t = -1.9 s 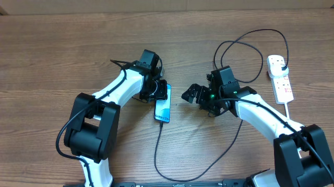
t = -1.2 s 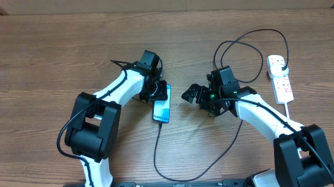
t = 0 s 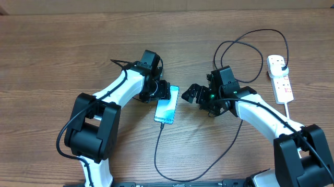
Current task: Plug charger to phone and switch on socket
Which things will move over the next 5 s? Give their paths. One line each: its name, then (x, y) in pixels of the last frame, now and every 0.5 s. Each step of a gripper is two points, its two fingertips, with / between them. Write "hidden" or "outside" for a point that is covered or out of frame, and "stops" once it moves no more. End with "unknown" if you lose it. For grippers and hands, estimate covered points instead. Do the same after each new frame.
robot's left gripper: (154, 98)/(169, 97) (143, 97)/(163, 95) (160, 93)/(161, 93) (176, 94)/(176, 94) (184, 100)/(184, 100) (178, 99)/(178, 99) (176, 96)/(176, 96) (158, 69)/(158, 69) (129, 75)/(151, 66) stops
robot's right gripper: (184, 97)/(202, 106) (184, 97)/(202, 106) (184, 97)/(202, 106) (184, 97)/(202, 106) (184, 97)/(202, 106) (184, 97)/(202, 106) (184, 97)/(202, 106) (184, 97)/(202, 106) (184, 97)/(202, 106) (184, 97)/(202, 106) (181, 82)/(198, 89)

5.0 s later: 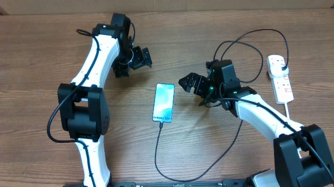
robot's right gripper: (181, 82)/(198, 89) (187, 82)/(202, 88) (191, 90)/(211, 99) (206, 85)/(229, 96) (209, 80)/(232, 91) (208, 80)/(231, 91) (238, 86)/(257, 105) (244, 87)/(261, 107) (257, 85)/(275, 107) (298, 78)/(309, 104) (297, 79)/(306, 102)

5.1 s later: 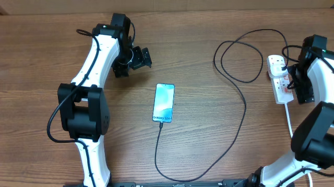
robot's right gripper: (298, 78)/(306, 101) (296, 77)/(309, 98) (299, 73)/(315, 93) (298, 74)/(313, 94) (290, 79)/(305, 98) (289, 78)/(304, 97) (289, 77)/(303, 96) (287, 78)/(302, 97) (287, 78)/(302, 97) (286, 79)/(301, 98) (282, 80)/(297, 99)

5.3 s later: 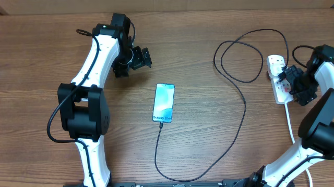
robot's right gripper: (281, 82)/(297, 101) (276, 83)/(296, 98) (270, 80)/(292, 90) stops

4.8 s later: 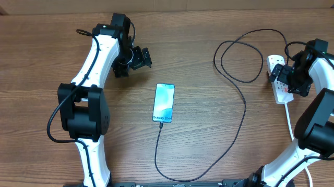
robot's left gripper: (128, 75)/(150, 66) (128, 75)/(150, 66) (128, 75)/(150, 66) (128, 75)/(150, 66) (128, 75)/(150, 66) (133, 75)/(155, 67) (155, 79)/(178, 75) (158, 66)/(185, 63) (155, 61)/(183, 60) (152, 64)/(180, 62) (138, 62)/(168, 60)

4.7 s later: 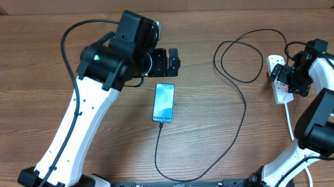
robot's left gripper: (148, 65)/(177, 63) (137, 60)/(167, 58) (141, 58)/(169, 58) (131, 64)/(157, 64) (123, 81)/(147, 81) (115, 98)/(138, 98) (110, 108)/(132, 107) (106, 114)/(129, 111) (94, 110)/(121, 110) (84, 110)/(113, 109) (84, 110)/(113, 109)

